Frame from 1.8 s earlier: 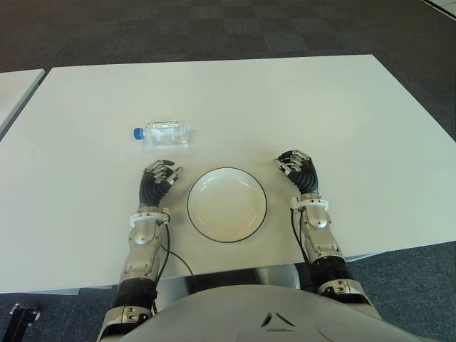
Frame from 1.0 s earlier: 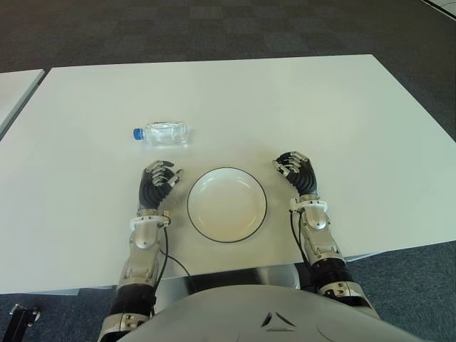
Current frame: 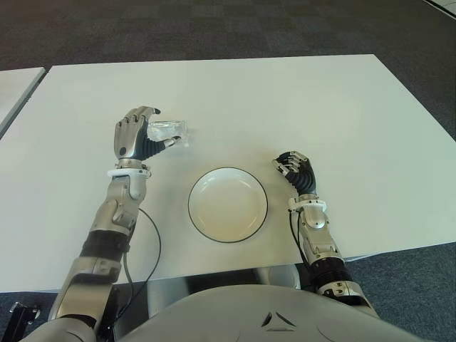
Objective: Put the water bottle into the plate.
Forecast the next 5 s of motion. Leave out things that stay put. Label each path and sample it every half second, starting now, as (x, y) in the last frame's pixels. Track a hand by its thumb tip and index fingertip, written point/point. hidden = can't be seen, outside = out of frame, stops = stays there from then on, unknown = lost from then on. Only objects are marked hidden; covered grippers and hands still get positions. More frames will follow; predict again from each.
clear water bottle with blue cap: (162, 133) (162, 133) (162, 133) (162, 133) (161, 134) (161, 136) (160, 137) (159, 138) (155, 140) stops
left robot hand: (180, 138)/(159, 112) (185, 114)/(157, 76) (184, 123)/(163, 92) (183, 136)/(169, 109) (181, 149)/(172, 122) (179, 152)/(173, 125) (179, 154)/(172, 126) (178, 154)/(168, 128) (176, 155)/(162, 130) stops

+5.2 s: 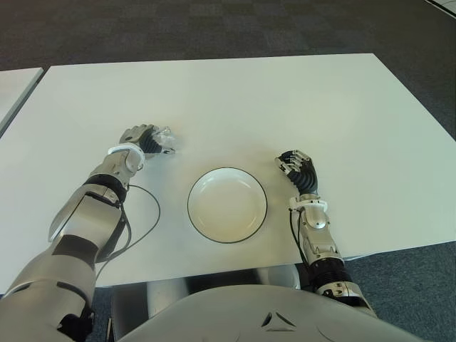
clear water bottle with blue cap: (153, 140) (158, 130) (169, 107) (184, 102) (203, 113) (222, 161) (226, 199) stops
left robot hand: (174, 152)/(158, 130) (179, 140)/(163, 117) (191, 121)/(174, 91) (206, 120)/(192, 83) (224, 134)/(216, 93) (235, 185)/(242, 147) (229, 224)/(246, 193) (232, 225)/(250, 194) (234, 225)/(257, 195) (235, 226)/(264, 196) (237, 230)/(264, 192)

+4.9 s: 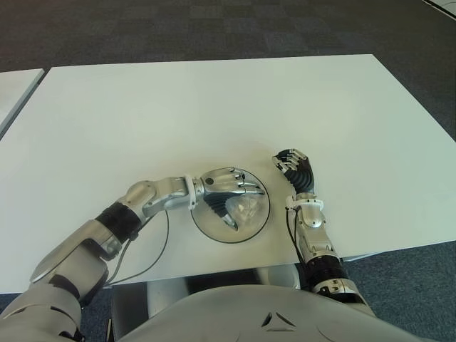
left robot hand: (237, 229)/(264, 192) (238, 230)/(264, 193) (241, 232)/(266, 193) (249, 226)/(274, 183) (255, 217)/(279, 169) (260, 206)/(280, 156) (258, 177)/(263, 124) (256, 148)/(247, 93) (242, 127)/(226, 77) (211, 119)/(196, 81) (192, 131)/(177, 98)

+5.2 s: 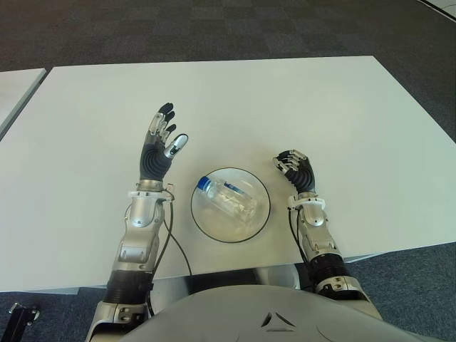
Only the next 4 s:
left robot hand: (187, 136)/(172, 105) (177, 147)/(160, 121) (172, 157)/(151, 136) (172, 164)/(153, 152) (173, 162)/(162, 157) (173, 161)/(166, 161) (175, 162)/(168, 163) (177, 164)/(170, 165) (178, 165)/(171, 166)

